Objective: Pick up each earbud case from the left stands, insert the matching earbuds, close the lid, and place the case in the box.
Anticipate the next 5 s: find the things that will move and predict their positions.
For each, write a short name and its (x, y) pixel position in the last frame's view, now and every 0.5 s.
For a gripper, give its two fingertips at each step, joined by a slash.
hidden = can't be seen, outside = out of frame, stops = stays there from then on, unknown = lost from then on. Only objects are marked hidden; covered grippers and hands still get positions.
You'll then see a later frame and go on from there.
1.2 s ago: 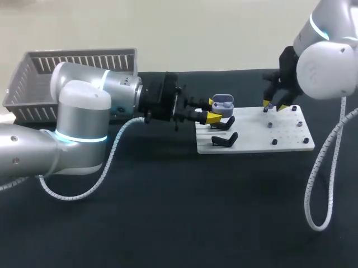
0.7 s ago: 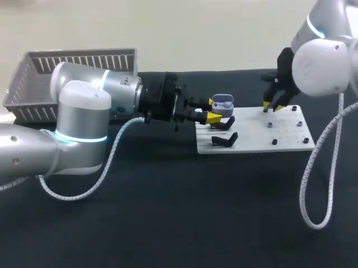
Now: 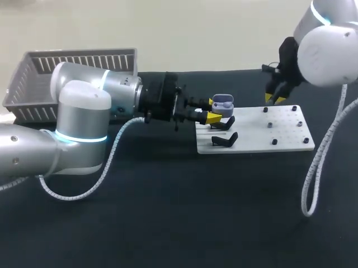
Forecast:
purple earbud: (271, 102) (270, 88) (252, 93) (238, 97) (224, 100) (222, 102) (219, 104) stops
robot's right gripper: (268, 101)/(274, 102) (268, 86)/(274, 87) (250, 91)/(257, 91) (232, 96)/(238, 95) (220, 100)/(227, 98) (218, 101)/(224, 99) (216, 103)/(222, 101) (217, 103)/(223, 101) (217, 105)/(224, 103) (212, 84)/(241, 81) (228, 78)/(262, 82)

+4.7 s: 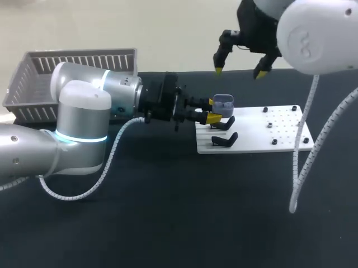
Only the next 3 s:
purple earbud case: (223, 106) (223, 106) (223, 106) (222, 106) (221, 105) (211, 101) (166, 83)
robot's left gripper: (222, 110)/(221, 118) (222, 110)/(221, 118) (222, 110)/(221, 118) (222, 110)/(221, 118) (222, 110)/(221, 118) (214, 103)/(215, 111) (166, 85)/(168, 94)
robot's right gripper: (220, 74)/(255, 77) (227, 83)/(261, 87) (229, 91)/(263, 94) (226, 96)/(261, 99) (230, 76)/(265, 77) (242, 74)/(278, 74) (249, 75)/(285, 75)

